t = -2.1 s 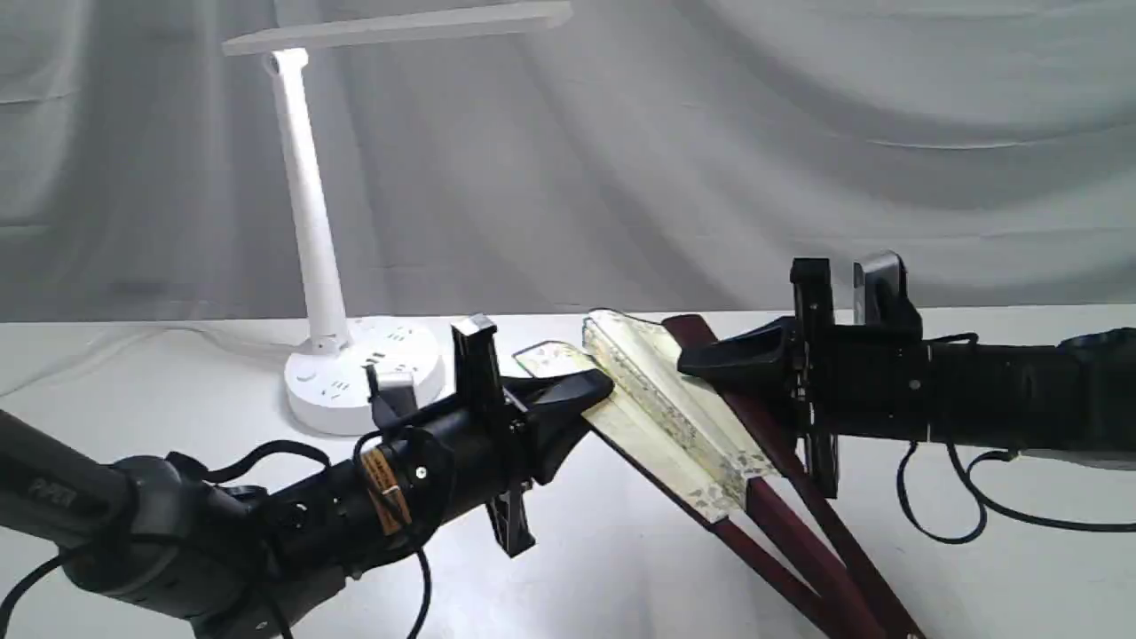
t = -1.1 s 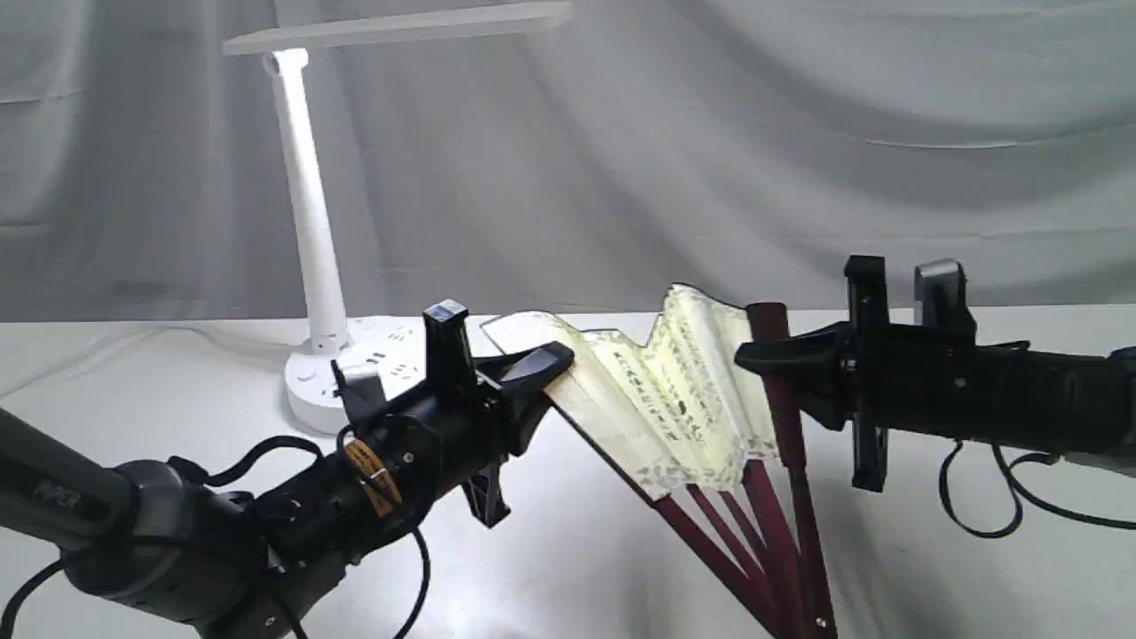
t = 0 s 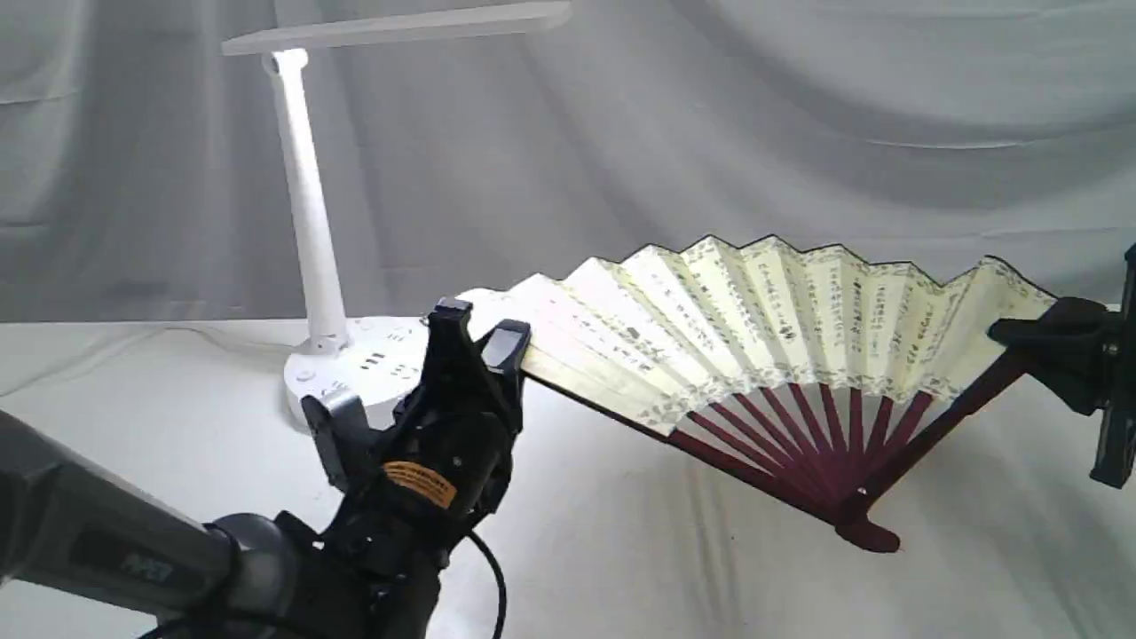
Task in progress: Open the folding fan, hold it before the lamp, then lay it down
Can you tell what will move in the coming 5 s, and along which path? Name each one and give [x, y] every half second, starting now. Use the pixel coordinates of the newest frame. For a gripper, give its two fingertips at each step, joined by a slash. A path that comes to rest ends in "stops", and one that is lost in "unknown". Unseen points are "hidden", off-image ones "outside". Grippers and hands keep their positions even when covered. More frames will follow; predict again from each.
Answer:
cream folding fan with red ribs: [781, 355] [781, 350] [785, 362] [779, 355] [769, 344] [746, 313] [706, 288] [572, 274] [469, 242] [430, 197] [426, 178]
robot's left gripper: [524, 330]/[524, 328] [490, 352]/[489, 350] [492, 358]/[492, 356] [487, 360]/[486, 358] [476, 356]/[476, 354] [456, 317]/[455, 314] [362, 340]/[361, 337] [214, 309]/[212, 305] [75, 279]/[72, 275] [29, 256]/[26, 252] [32, 222]/[28, 218]
robot's right gripper: [987, 334]/[987, 341] [1016, 333]/[1015, 339] [1102, 388]/[1101, 395] [1106, 402]/[1105, 409] [1114, 382]/[1112, 389] [1134, 324]/[1132, 331] [1035, 282]/[1034, 289] [908, 265]/[907, 274] [799, 250]/[799, 261] [767, 162]/[767, 172] [770, 155]/[770, 166]

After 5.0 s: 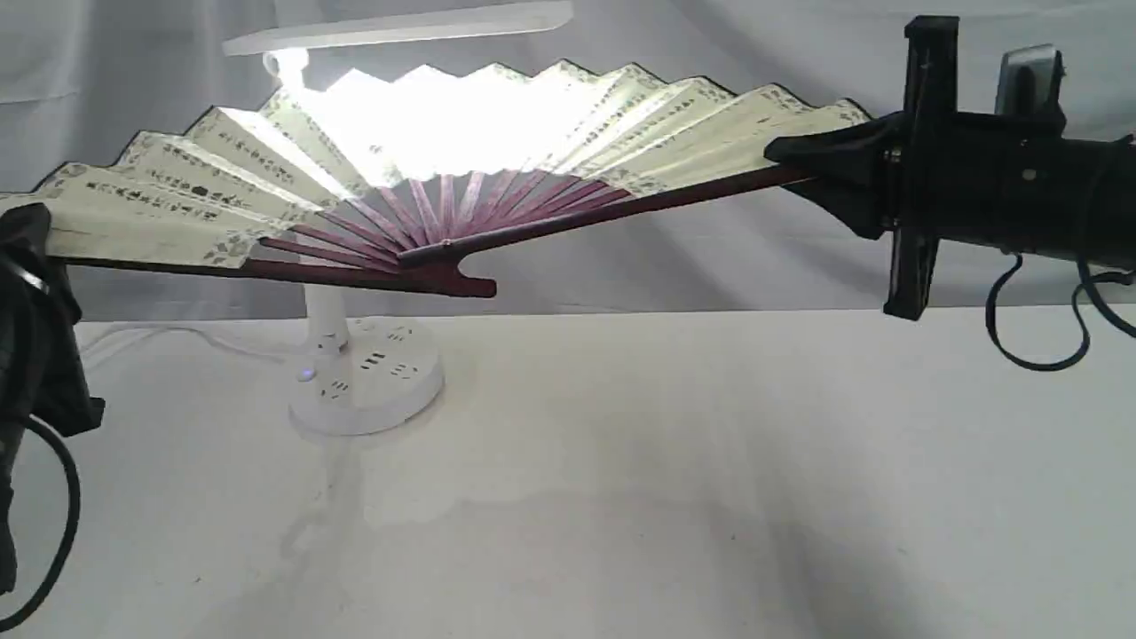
cream folding fan with red ribs: [426, 178] [422, 170] [422, 154] [421, 138] [421, 138] [421, 138] [421, 138] [421, 138] [419, 143] [425, 211] [448, 306]
robot's left gripper: [32, 222]/[28, 218] [36, 222]/[33, 218] [32, 216]/[29, 212] [32, 216]/[29, 212] [32, 216]/[29, 212] [32, 216]/[29, 212] [32, 216]/[29, 212] [31, 216]/[27, 212] [30, 217]/[26, 213] [43, 282]/[41, 278] [70, 359]/[68, 355]
robot's right gripper: [770, 155]/[770, 166] [773, 129]/[773, 140] [774, 88]/[775, 98] [775, 88]/[775, 98] [776, 88]/[776, 98] [775, 88]/[775, 98] [775, 88]/[775, 97] [773, 88]/[773, 97] [772, 91]/[772, 101] [767, 165]/[768, 174] [770, 274]/[771, 282]

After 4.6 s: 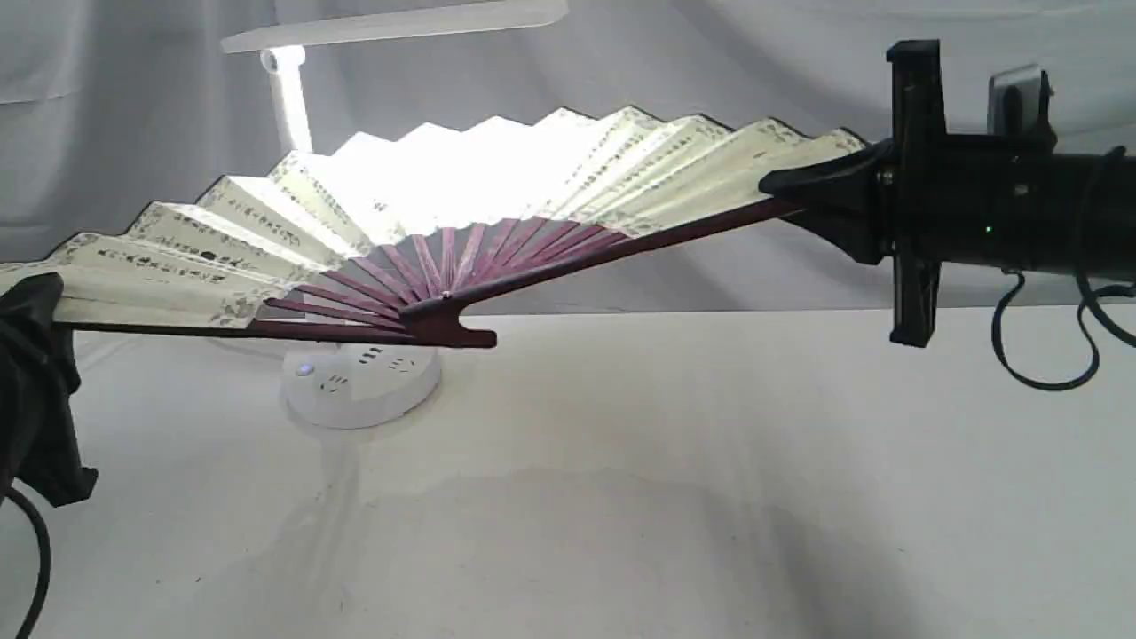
cream folding fan with red ribs: [426, 227] [454, 325] [550, 391] [664, 416] [761, 436] [784, 449] [753, 459] [743, 464] stops
robot's left gripper: [51, 291]/[48, 287] [81, 367]/[79, 363] [178, 425]/[177, 421] [385, 412]/[385, 409] [464, 434]/[464, 432] [484, 458]/[485, 422] [455, 472]/[480, 393] [391, 455]/[468, 411] [395, 380]/[482, 364] [340, 427]/[350, 425] [171, 580]/[171, 580]
robot's right gripper: [768, 191]/[769, 200] [775, 294]/[777, 302] [847, 390]/[848, 400] [990, 414]/[991, 424] [1065, 437]/[1068, 447] [1073, 447]/[1100, 498] [1118, 484]/outside outside [1011, 446]/[1050, 496] [890, 473]/[936, 493] [994, 533]/[1042, 540]

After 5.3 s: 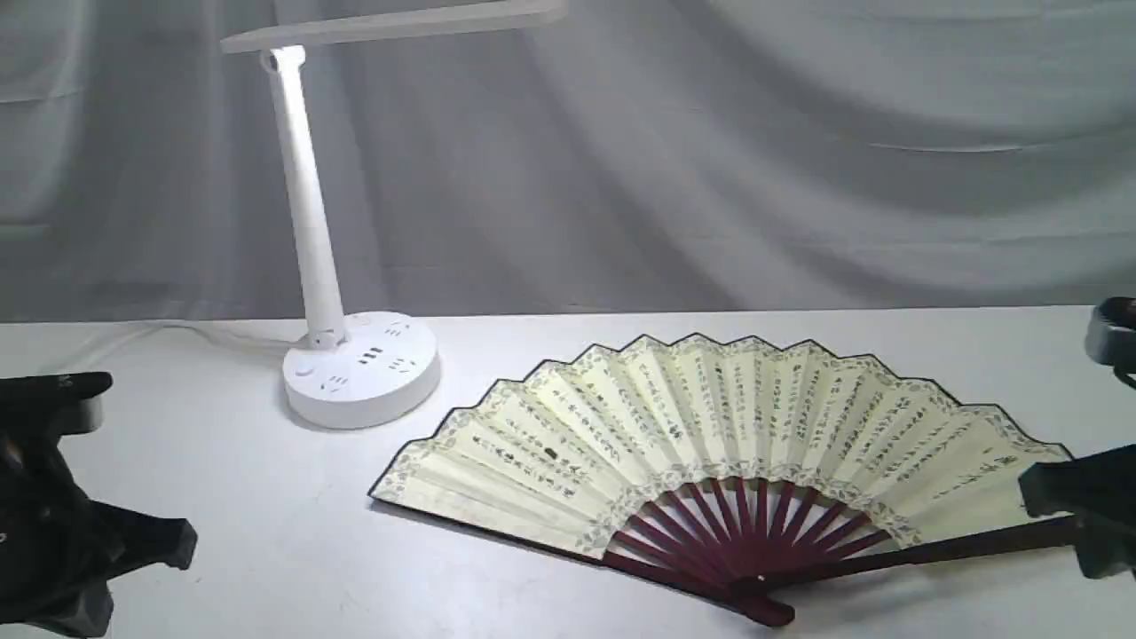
robot's left gripper: [108, 619]/[108, 619] [91, 626]/[91, 626] [129, 626]/[129, 626] [104, 566]/[104, 566] [36, 543]/[36, 543] outside outside [4, 541]/[5, 541] outside outside outside
robot's right gripper: [1092, 567]/outside [1120, 578]/outside [1073, 574]/[1073, 574] [1090, 580]/[1090, 580] [1104, 581]/[1104, 581] [1102, 581]/[1102, 581] [1099, 581]/[1099, 581] [1098, 581]/[1098, 581] outside outside outside

